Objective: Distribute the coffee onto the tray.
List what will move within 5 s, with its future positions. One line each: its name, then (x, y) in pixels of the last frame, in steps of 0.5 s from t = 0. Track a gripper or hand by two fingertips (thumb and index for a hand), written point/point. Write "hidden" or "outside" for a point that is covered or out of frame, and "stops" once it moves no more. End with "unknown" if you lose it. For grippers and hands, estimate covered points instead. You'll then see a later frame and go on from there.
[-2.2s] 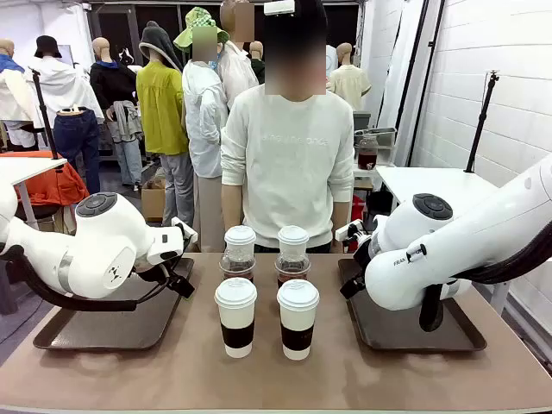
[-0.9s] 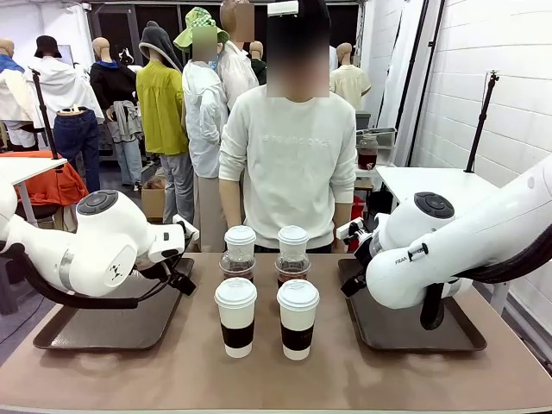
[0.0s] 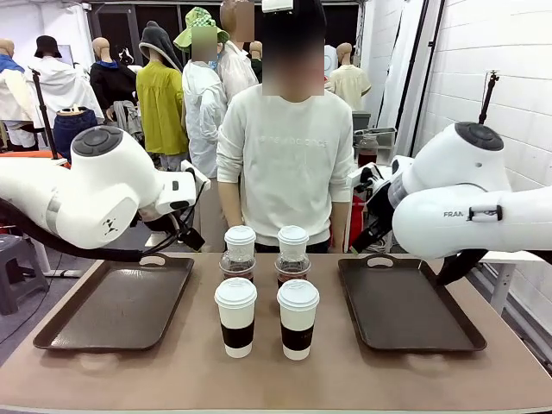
white lidded paper cup with black sleeve: (241, 255) (241, 255) (241, 255) (241, 255) (241, 255) (241, 255) (199, 240) (151, 229) (122, 250) stops
hand on the left: (241, 259)/(236, 269) (239, 259)/(235, 269) (239, 259)/(235, 269) (240, 256)/(235, 266) (249, 238)/(236, 246) (257, 227)/(236, 232) (216, 215)/(192, 216) (168, 205)/(137, 203) (144, 227)/(109, 226) (186, 214)/(164, 209) (270, 213)/(262, 221)
hand on the right: (331, 258)/(336, 268) (328, 257)/(332, 267) (328, 257)/(332, 267) (328, 257)/(332, 267) (328, 257)/(332, 267) (328, 257)/(332, 267) (329, 257)/(334, 267) (332, 257)/(336, 267) (333, 257)/(338, 267) (337, 256)/(341, 267) (342, 256)/(347, 267)
robot's left gripper: (205, 251)/(179, 232) (197, 236)/(170, 218) (182, 230)/(163, 213) (166, 220)/(149, 205) stops
robot's right gripper: (378, 233)/(353, 250) (378, 226)/(354, 245) (378, 208)/(359, 226) (381, 203)/(365, 221) (382, 204)/(366, 222) (383, 203)/(366, 221) (383, 203)/(366, 221) (387, 201)/(373, 220) (393, 193)/(389, 212) (382, 199)/(385, 218) (378, 215)/(381, 232)

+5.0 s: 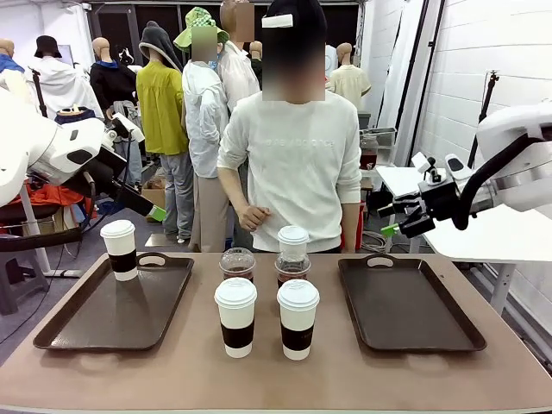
white lidded paper cup with black sleeve: (298, 319) (298, 319) (298, 319) (298, 319) (298, 319) (298, 319) (299, 310) (298, 263) (262, 203) (205, 194) (148, 220)
hand on the left: (270, 213)/(262, 221) (271, 224)/(262, 231) (231, 248)/(223, 257) (234, 246)/(226, 257) (231, 245)/(224, 256) (230, 244)/(222, 255) (229, 243)/(222, 253) (237, 216)/(228, 226) (237, 169)/(235, 186) (206, 167)/(190, 186) (158, 197)/(122, 206)
hand on the right: (342, 256)/(347, 267) (339, 250)/(346, 259) (323, 210)/(327, 221) (298, 187)/(303, 197) (284, 244)/(301, 260) (278, 281)/(303, 306) (283, 271)/(304, 300) (288, 220)/(301, 246) (255, 170)/(263, 187) (250, 166)/(250, 179) (292, 203)/(290, 214)
robot's right gripper: (378, 215)/(381, 232) (380, 232)/(387, 247) (381, 238)/(388, 255) (381, 240)/(388, 256) (362, 254)/(370, 271) (337, 258)/(344, 274) (335, 262)/(343, 278) (360, 257)/(368, 273) stops

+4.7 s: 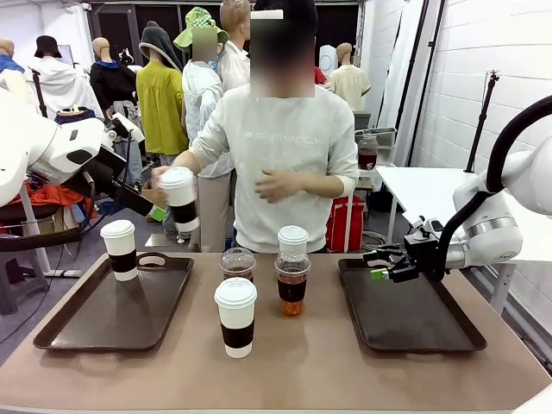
white lidded paper cup with black sleeve: (181, 199) (126, 233) (99, 260) (94, 269) stops
hand on the left: (190, 174)/(160, 191) (137, 212)/(97, 216) (116, 239)/(72, 236) (126, 243)/(93, 239) (202, 212)/(179, 217) (249, 231)/(238, 237) (243, 244)/(234, 254) (237, 246)/(229, 256) (236, 246)/(228, 256) (242, 236)/(234, 245) (260, 211)/(254, 217)
hand on the right: (261, 171)/(255, 183) (312, 224)/(313, 235) (337, 247)/(340, 257) (335, 248)/(339, 258) (338, 249)/(343, 259) (344, 253)/(348, 262) (343, 254)/(347, 264) (331, 246)/(334, 254) (317, 234)/(318, 242) (307, 231)/(308, 241) (304, 241)/(306, 258)
robot's right gripper: (362, 260)/(370, 275) (355, 259)/(361, 274) (337, 266)/(343, 283) (325, 266)/(328, 282) (324, 266)/(328, 283) (319, 269)/(322, 285) (310, 271)/(312, 287) (304, 276)/(307, 291) (299, 276)/(302, 291) (293, 278)/(296, 293) (286, 279)/(290, 295)

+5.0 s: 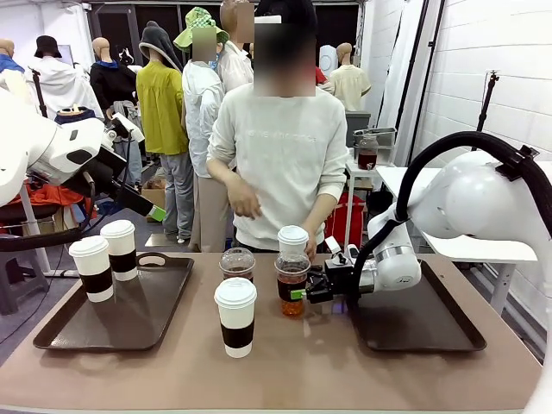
white lidded paper cup with black sleeve: (292, 255) (272, 238) (252, 222) (194, 220) (121, 255) (83, 285) (76, 291) stops
clear plastic cup of iced coffee: (292, 283) (292, 283) (291, 282) (294, 274) (318, 254) (354, 243) (370, 245) (371, 248) (369, 252) stops
hand on the left: (260, 211)/(254, 217) (255, 207)/(247, 213) (250, 202)/(241, 209) (206, 195)/(181, 201) (139, 227)/(97, 234) (102, 260)/(55, 269) (151, 236)/(122, 246) (245, 225)/(234, 231) (271, 230)/(261, 236) (271, 232)/(262, 239) (260, 238)/(247, 248)
hand on the right: (304, 241)/(306, 258) (284, 226)/(287, 240) (265, 211)/(268, 221) (294, 221)/(297, 231) (323, 235)/(327, 245) (326, 241)/(329, 251) (330, 244)/(334, 253) (336, 247)/(340, 257) (347, 251)/(351, 261) (340, 253)/(345, 263) (335, 252)/(339, 262)
robot's right gripper: (286, 279)/(290, 295) (284, 279)/(288, 294) (282, 281)/(286, 293) (283, 279)/(287, 291) (304, 250)/(309, 262) (351, 242)/(355, 253) (363, 244)/(365, 255) (363, 246)/(365, 258) (362, 250)/(363, 262) stops

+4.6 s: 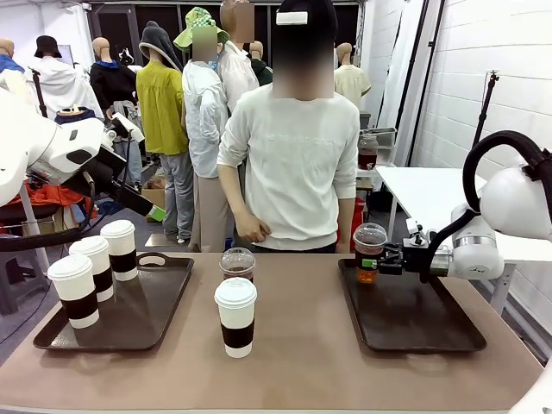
white lidded paper cup with black sleeve: (236, 317) (236, 317) (236, 317) (228, 305) (213, 284) (199, 263) (183, 229) (156, 248) (155, 250) stops
hand on the left: (270, 232)/(261, 240) (257, 239)/(244, 250) (244, 246)/(226, 260) (234, 244)/(212, 258) (225, 234)/(201, 247) (216, 225)/(190, 237) (198, 198)/(170, 208) (173, 219)/(148, 230) (199, 230)/(180, 240) (224, 240)/(212, 250) (241, 246)/(233, 256)
robot's right gripper: (363, 251)/(362, 262) (362, 253)/(361, 263) (362, 254)/(361, 265) (365, 256)/(364, 267) (376, 263)/(374, 272) (388, 267)/(385, 276) (388, 267)/(385, 277) (388, 270)/(386, 279) (372, 277)/(373, 288) (336, 279)/(337, 292) (302, 275)/(302, 288)

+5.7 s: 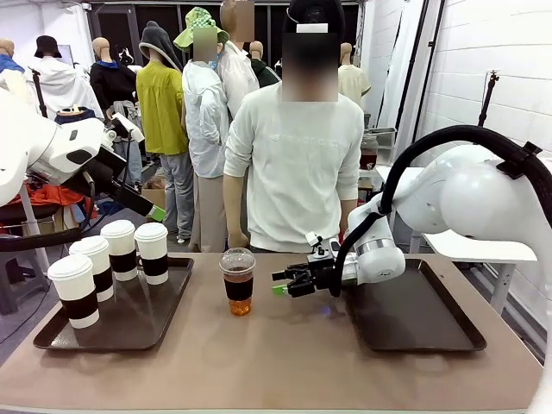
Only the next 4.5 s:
robot's right gripper: (271, 279)/(272, 291) (271, 280)/(272, 292) (271, 280)/(272, 292) (267, 281)/(269, 295) (258, 281)/(260, 296) (254, 278)/(256, 294) (248, 278)/(250, 294) (242, 276)/(244, 293) (235, 279)/(237, 295) (230, 281)/(232, 296)

